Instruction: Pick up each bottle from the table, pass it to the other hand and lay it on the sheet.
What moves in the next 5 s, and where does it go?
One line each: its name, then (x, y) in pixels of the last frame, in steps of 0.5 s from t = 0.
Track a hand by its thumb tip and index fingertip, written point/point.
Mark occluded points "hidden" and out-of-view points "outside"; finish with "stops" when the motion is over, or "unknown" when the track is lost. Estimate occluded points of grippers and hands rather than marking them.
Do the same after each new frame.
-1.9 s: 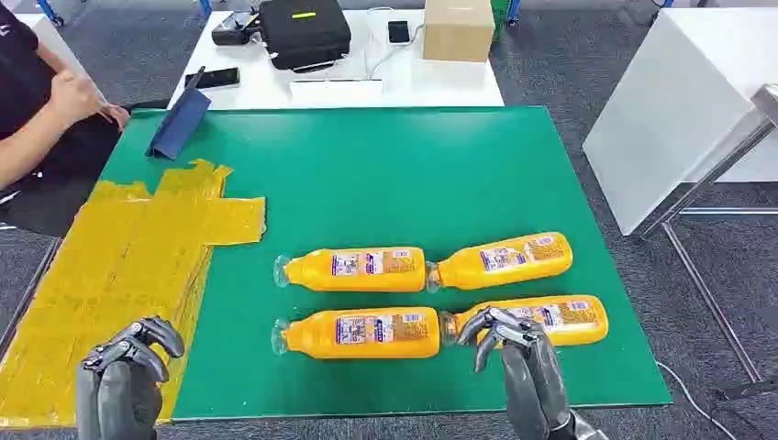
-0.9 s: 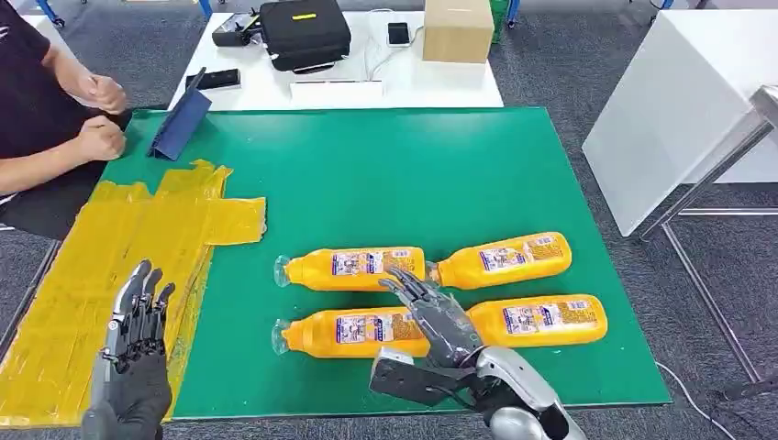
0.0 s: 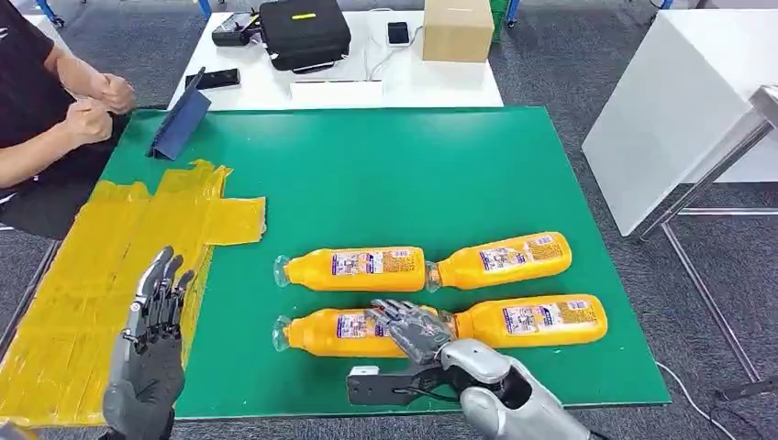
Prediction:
orange detergent bottle: (360, 333) (353, 350) (353, 316) (358, 289) (337, 295) (282, 326) (247, 354) (218, 377) (216, 380) (214, 372) (207, 331)
left robot hand: (126, 401)/(168, 248) (119, 384)/(168, 231) (126, 373)/(148, 267) (165, 375)/(158, 281) (207, 377)/(172, 282) (222, 388)/(184, 289) (239, 414)/(236, 289) (258, 435)/(279, 292) (263, 435)/(288, 343) (258, 424)/(279, 339) (237, 367)/(226, 299)
right robot hand: (371, 363)/(367, 314) (381, 370)/(372, 322) (381, 361)/(379, 299) (375, 346)/(381, 270) (361, 351)/(358, 273) (324, 383)/(311, 303) (298, 408)/(288, 330) (276, 429)/(269, 351) (275, 432)/(270, 352) (288, 422)/(282, 343) (354, 373)/(341, 293)
human hand on the left: (96, 102)/(106, 117) (107, 114)/(114, 128) (116, 131)/(122, 142) (110, 121)/(118, 132) (103, 113)/(113, 126) (100, 117)/(111, 131) (104, 114)/(114, 127) (108, 112)/(116, 126) (101, 116)/(111, 130) (95, 117)/(106, 131) outside
human hand on the right: (117, 77)/(129, 91) (128, 91)/(140, 106) (125, 80)/(138, 96) (121, 80)/(134, 95) (119, 81)/(132, 97) (119, 84)/(132, 99) (122, 88)/(135, 102) (125, 91)/(137, 105) (119, 88)/(132, 103) (112, 96)/(125, 111) outside

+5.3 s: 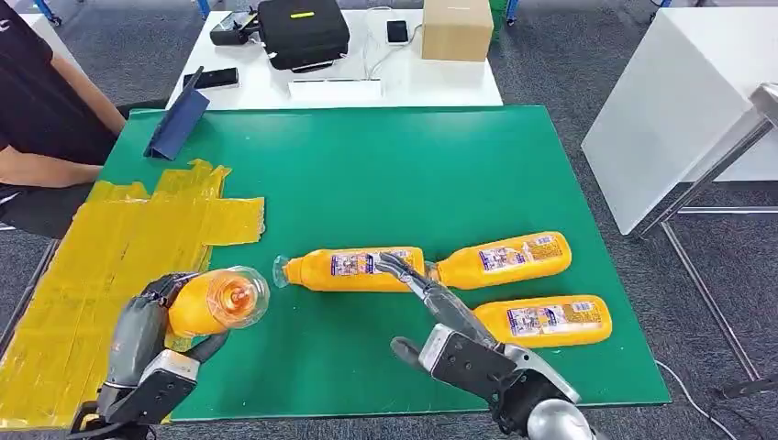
orange detergent bottle: (203, 306) (203, 303) (198, 289) (198, 294) (199, 299) (198, 299) (157, 285) (142, 256) (154, 220) (171, 122) (194, 70)
orange detergent bottle: (354, 269) (354, 269) (354, 269) (354, 268) (354, 267) (354, 267) (354, 267) (352, 270) (349, 272) (337, 245) (304, 238)
left robot hand: (225, 333)/(194, 276) (222, 331)/(192, 273) (207, 316)/(205, 262) (207, 318)/(207, 267) (213, 319)/(216, 263) (228, 317)/(235, 247) (239, 317)/(234, 233) (239, 324)/(230, 225) (231, 330)/(227, 219) (183, 334)/(197, 233) (181, 340)/(184, 249)
right robot hand: (394, 344)/(377, 264) (412, 327)/(381, 261) (393, 302)/(390, 240) (409, 301)/(404, 235) (417, 302)/(411, 235) (412, 306)/(405, 241) (396, 301)/(393, 241) (385, 300)/(383, 246) (380, 299)/(379, 253) (373, 284)/(374, 237) (352, 290)/(350, 231)
human hand on the left: outside outside outside outside outside (91, 126)/(116, 136) (95, 207)/(91, 246) (116, 226)/(97, 257) (141, 199)/(138, 229) (167, 112)/(183, 138) (185, 59)/(209, 76)

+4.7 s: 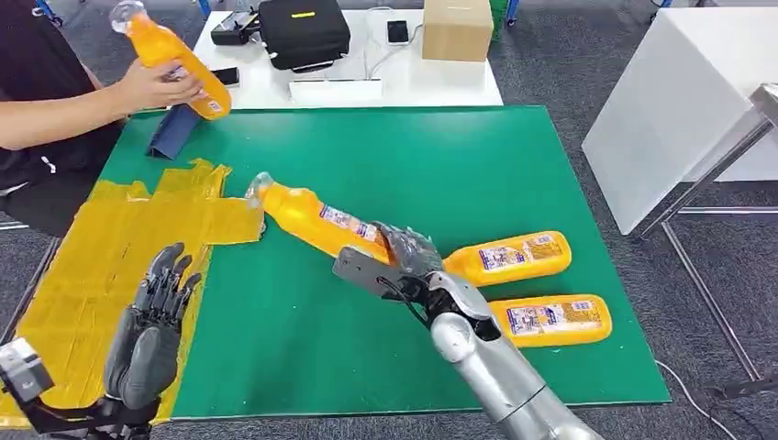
orange detergent bottle: (177, 66) (205, 72) (221, 77) stops
orange detergent bottle: (331, 227) (286, 246) (249, 267) (223, 293) (198, 318) (204, 328) (229, 312) (179, 329) (163, 329) (167, 316) (169, 307)
left robot hand: (153, 337)/(177, 244) (199, 342)/(188, 253) (230, 347)/(203, 256) (239, 353)/(223, 253) (248, 359)/(243, 250) (257, 366)/(247, 287) (261, 344)/(214, 277) (207, 344)/(194, 293) (192, 350)/(190, 290) (199, 348)/(185, 282) (209, 333)/(173, 265)
right robot hand: (368, 275)/(372, 225) (342, 301)/(335, 235) (317, 330)/(305, 254) (296, 364)/(283, 283) (275, 399)/(261, 312) (278, 401)/(270, 316) (334, 361)/(332, 263) (428, 315)/(421, 228) (496, 373)/(496, 280) (559, 418)/(554, 311) (585, 435)/(583, 328)
human hand on the left: (179, 63)/(199, 81) (189, 56)/(216, 72) (194, 51)/(226, 66) outside outside outside outside outside outside outside outside

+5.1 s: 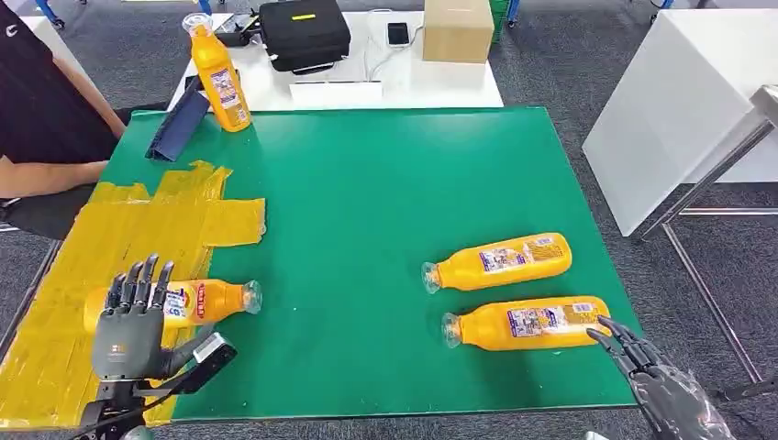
orange detergent bottle: (169, 305) (169, 301) (169, 300) (109, 261) (94, 224) (127, 180) (171, 129) (198, 98) stops
orange detergent bottle: (531, 322) (531, 322) (531, 322) (531, 322) (531, 322) (531, 324) (530, 327) (502, 313) (433, 274) (366, 254) (331, 271)
left robot hand: (210, 329)/(170, 261) (152, 303)/(100, 238) (75, 334)/(46, 239) (55, 351)/(53, 241) (40, 356)/(51, 240) (30, 353)/(44, 232) (19, 349)/(39, 222) (37, 355)/(67, 227) (98, 375)/(145, 252) (194, 339)/(183, 229) (230, 341)/(213, 230)
right robot hand: (588, 438)/(588, 331) (571, 432)/(583, 332) (571, 401)/(587, 318) (571, 375)/(591, 297) (568, 358)/(587, 287) (561, 354)/(572, 291) (554, 355)/(553, 299) (521, 345)/(517, 290) (451, 318)/(453, 254) (387, 308)/(396, 241) (362, 326)/(365, 255)
human hand on the left: outside (85, 109)/(106, 113) (151, 272)/(142, 299) (119, 231)/(108, 257) (127, 188)/(131, 213) (151, 138)/(165, 157) (168, 81)/(182, 95) (156, 54)/(172, 67) (104, 72)/(121, 88) outside outside

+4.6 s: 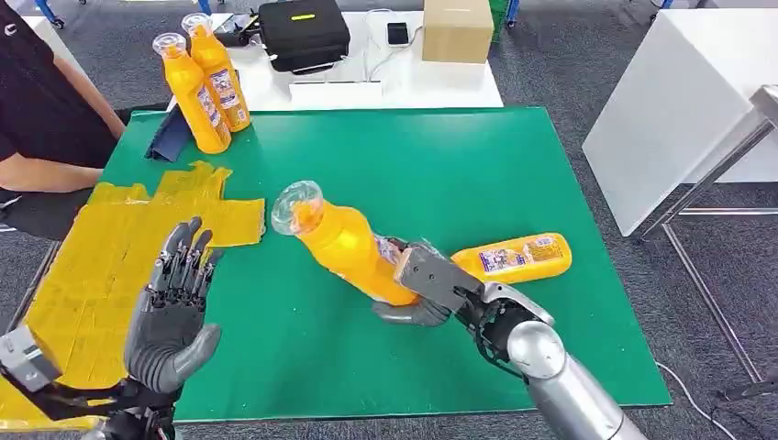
orange detergent bottle: (353, 250) (326, 276) (299, 302) (277, 325) (275, 335) (272, 335) (274, 337) (257, 312) (180, 306) (179, 310) (178, 313)
left robot hand: (215, 329)/(188, 222) (234, 344)/(219, 232) (253, 359)/(250, 241) (271, 372)/(279, 248) (289, 377)/(298, 246) (289, 377)/(299, 239) (293, 376)/(293, 290) (286, 344)/(243, 277) (213, 325)/(212, 266) (217, 330)/(216, 263) (222, 336)/(220, 259)
right robot hand: (374, 308)/(385, 239) (358, 331)/(359, 259) (342, 354)/(333, 279) (328, 375)/(311, 297) (321, 390)/(304, 314) (303, 400)/(304, 321) (301, 402)/(305, 322) (345, 349)/(331, 261) (435, 284)/(429, 221) (481, 297)/(480, 234) (526, 309)/(530, 247)

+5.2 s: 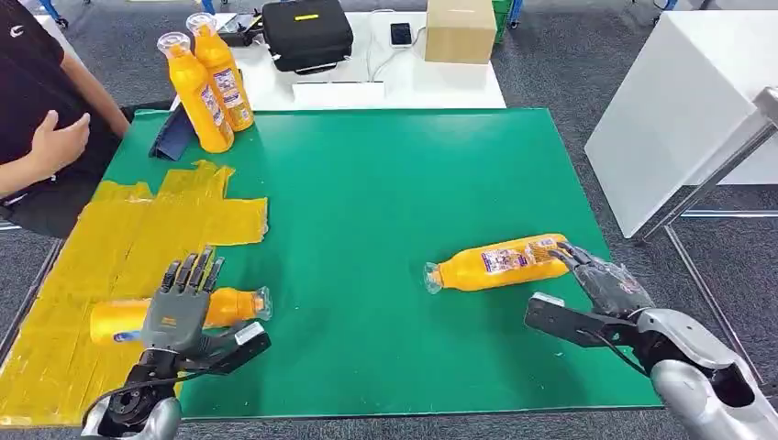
orange detergent bottle: (177, 315) (177, 325) (149, 303) (96, 254) (102, 222) (151, 162) (179, 125) stops
orange detergent bottle: (502, 261) (502, 261) (502, 261) (502, 260) (500, 261) (499, 265) (478, 268) (428, 269) (378, 270) (331, 306) (285, 352)
left robot hand: (224, 338)/(221, 258) (213, 308)/(194, 231) (200, 293)/(171, 215) (184, 299)/(154, 213) (165, 298)/(135, 208) (142, 290)/(111, 196) (138, 297)/(115, 197) (164, 325)/(161, 218) (189, 353)/(206, 240) (231, 377)/(245, 252) (278, 400)/(283, 262)
right robot hand: (545, 314)/(551, 252) (534, 304)/(546, 246) (526, 294)/(540, 241) (523, 287)/(531, 237) (520, 285)/(522, 238) (514, 287)/(517, 243) (490, 294)/(498, 250) (438, 308)/(458, 259) (386, 322)/(418, 268) (352, 356)/(371, 295) (322, 395)/(323, 326)
human hand on the left: (54, 112)/(88, 117) (99, 240)/(101, 269) (101, 286)/(88, 323) (86, 231)/(77, 262) (130, 196)/(124, 226) (156, 141)/(163, 161) (161, 110)/(176, 125) (133, 115)/(148, 130) (106, 119)/(120, 135) (108, 129)/(120, 145) (117, 140)/(126, 156)

